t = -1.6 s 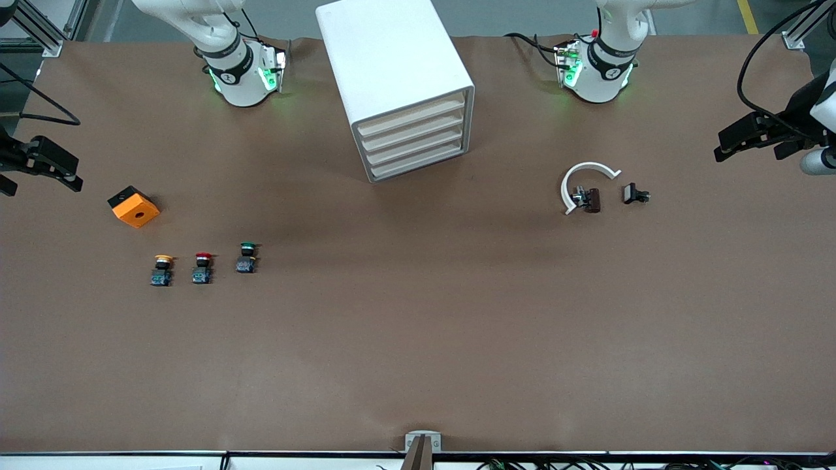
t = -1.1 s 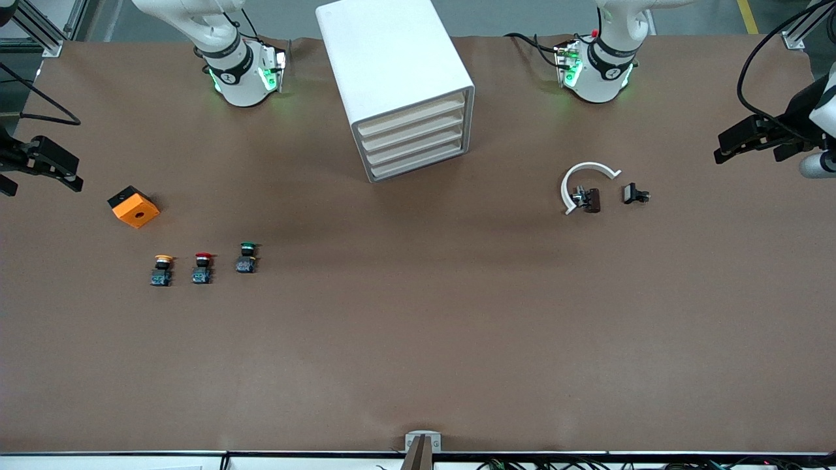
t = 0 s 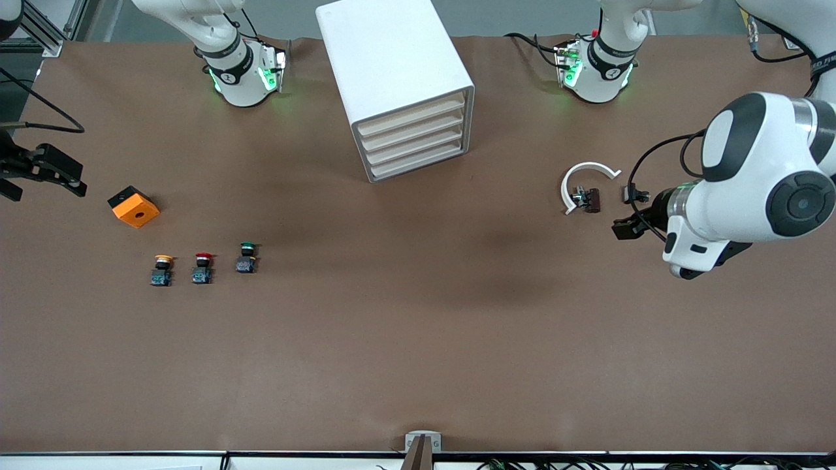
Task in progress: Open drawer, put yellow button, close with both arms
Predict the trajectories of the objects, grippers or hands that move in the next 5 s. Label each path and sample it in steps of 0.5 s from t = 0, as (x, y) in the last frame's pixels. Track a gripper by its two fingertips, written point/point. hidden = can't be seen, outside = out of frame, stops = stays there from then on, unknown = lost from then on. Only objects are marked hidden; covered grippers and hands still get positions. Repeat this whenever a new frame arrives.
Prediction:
white drawer: (397, 69) (397, 69) (397, 69) (397, 69) (397, 69) (397, 69) (397, 69) (397, 69) (401, 80) (409, 105) (414, 119)
robot's left gripper: (619, 225)/(657, 202) (582, 231)/(608, 196) (522, 221)/(537, 185) (471, 191)/(479, 155) (441, 172)/(444, 136) (425, 159)/(426, 128) (415, 136)/(414, 113) (411, 121)/(410, 109) (415, 122)/(414, 118) (428, 150)/(427, 145) (430, 163)/(429, 158)
robot's right gripper: (23, 197)/(83, 193) (15, 211)/(74, 209) (28, 237)/(82, 231) (73, 273)/(120, 266) (108, 290)/(148, 283) (123, 288)/(161, 282) (133, 282)/(169, 277) (135, 281)/(171, 275) (137, 275)/(172, 270) (144, 275)/(179, 269) (156, 279)/(171, 277)

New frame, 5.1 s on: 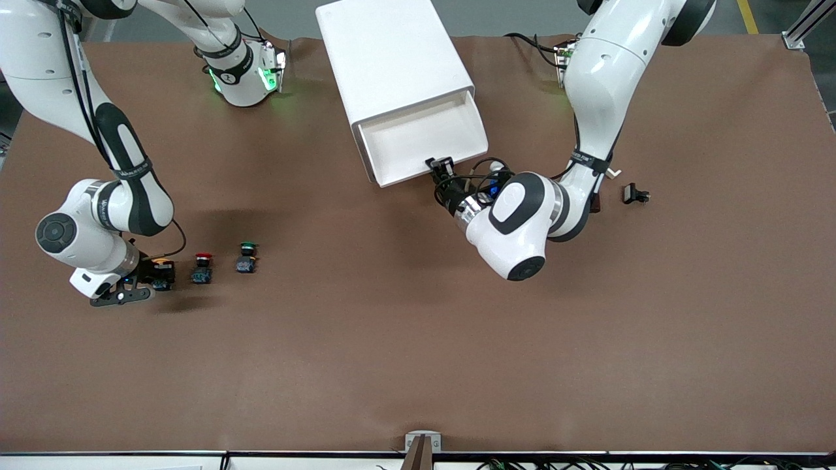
yellow button: (162, 274) (184, 240) (205, 207) (229, 173) (340, 134) (402, 132) (427, 143) (427, 149) stops
robot's left gripper: (429, 166)/(428, 161) (437, 195)/(433, 171) (498, 252)/(499, 214) (593, 288)/(594, 245) (614, 274)/(633, 235) (589, 257)/(623, 230) (585, 243)/(627, 232) (560, 240)/(602, 234) (500, 234)/(539, 230) (456, 205)/(494, 199) (429, 184)/(465, 178)
robot's right gripper: (154, 282)/(169, 280) (138, 290)/(155, 287) (138, 249)/(157, 247) (220, 179)/(239, 184) (329, 137)/(345, 146) (402, 132)/(414, 143) (419, 142)/(429, 154) (418, 147)/(427, 160) (419, 146)/(428, 161) (414, 128)/(433, 160) (385, 119)/(406, 155)

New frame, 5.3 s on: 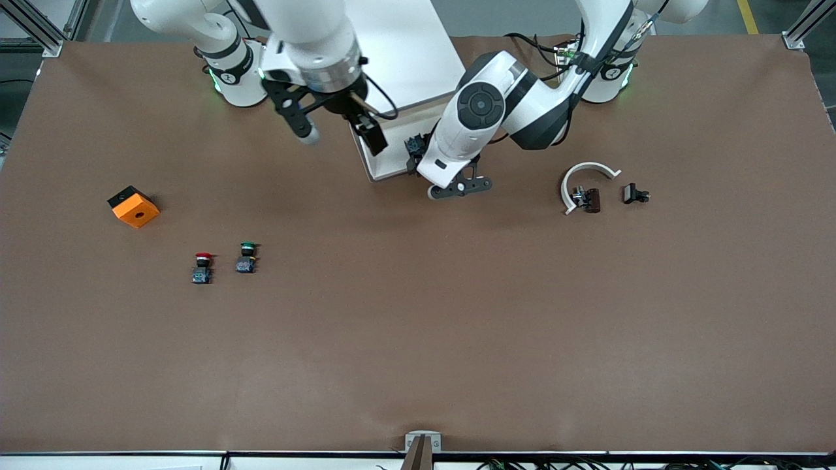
yellow button: (419, 144) (413, 132) hidden hidden hidden hidden (408, 108) stops
white drawer: (410, 115) (402, 90) (398, 72) stops
robot's left gripper: (418, 172)/(454, 166) (402, 150)/(437, 142) (397, 133)/(431, 123) (405, 152)/(440, 139) (489, 233)/(522, 213) (602, 260)/(642, 244) (627, 250)/(669, 238) (685, 234)/(733, 224) (699, 200)/(753, 193) (705, 195)/(761, 189) (725, 167)/(783, 160)
robot's right gripper: (349, 117)/(376, 150) (240, 137)/(284, 155) (145, 174)/(197, 177) (83, 205)/(139, 200) (84, 222)/(137, 216) (70, 222)/(122, 211) (68, 205)/(120, 195) (66, 185)/(119, 178) (41, 181)/(98, 176) stops

